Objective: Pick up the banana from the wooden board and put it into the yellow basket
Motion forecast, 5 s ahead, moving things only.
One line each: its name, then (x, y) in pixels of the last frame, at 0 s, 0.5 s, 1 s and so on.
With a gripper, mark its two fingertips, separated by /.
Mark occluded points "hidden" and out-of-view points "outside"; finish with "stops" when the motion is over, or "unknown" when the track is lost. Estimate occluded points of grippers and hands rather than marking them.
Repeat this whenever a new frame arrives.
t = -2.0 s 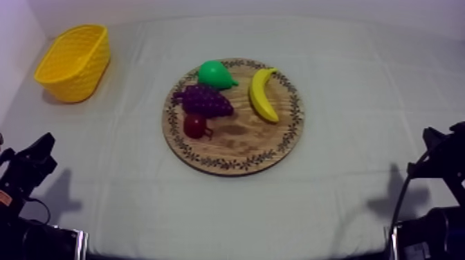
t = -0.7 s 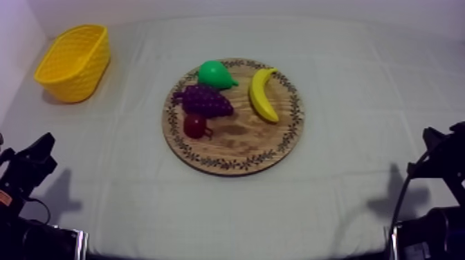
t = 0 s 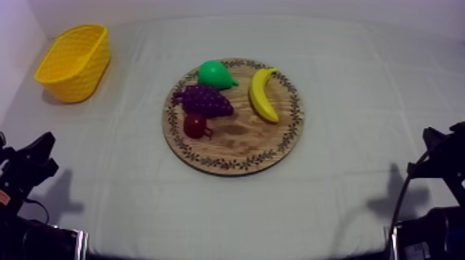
robot's left gripper: (53, 137)/(53, 137) (43, 89)/(43, 89) (79, 4)/(79, 4) outside (232, 37)/(232, 37) (252, 44)/(260, 44) (235, 50)/(286, 50) (244, 69)/(289, 71) (251, 78)/(289, 80) (244, 85)/(277, 86) (251, 93)/(268, 93)

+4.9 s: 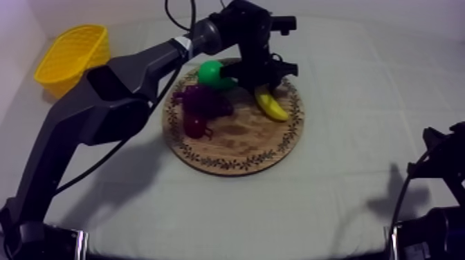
yellow banana: (264, 97) (262, 81) (182, 48) (102, 15) (49, 26) (58, 43) (67, 57) (76, 59) (81, 60) stops
robot's left gripper: (250, 92)/(269, 93) (248, 76)/(264, 76) (191, 16)/(210, 14) outside (43, 22)/(55, 17) (51, 36)/(63, 33) (48, 44)/(72, 39) (26, 40)/(53, 29) (6, 35)/(26, 24) (4, 53)/(12, 49) (15, 91)/(15, 91)

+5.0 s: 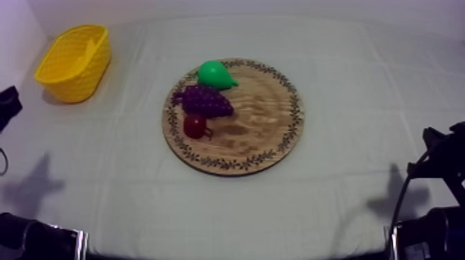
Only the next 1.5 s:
robot's left gripper: (15, 91)/(15, 91) (30, 128)/(30, 128) (49, 141)/(49, 141) (52, 137)/(52, 137)

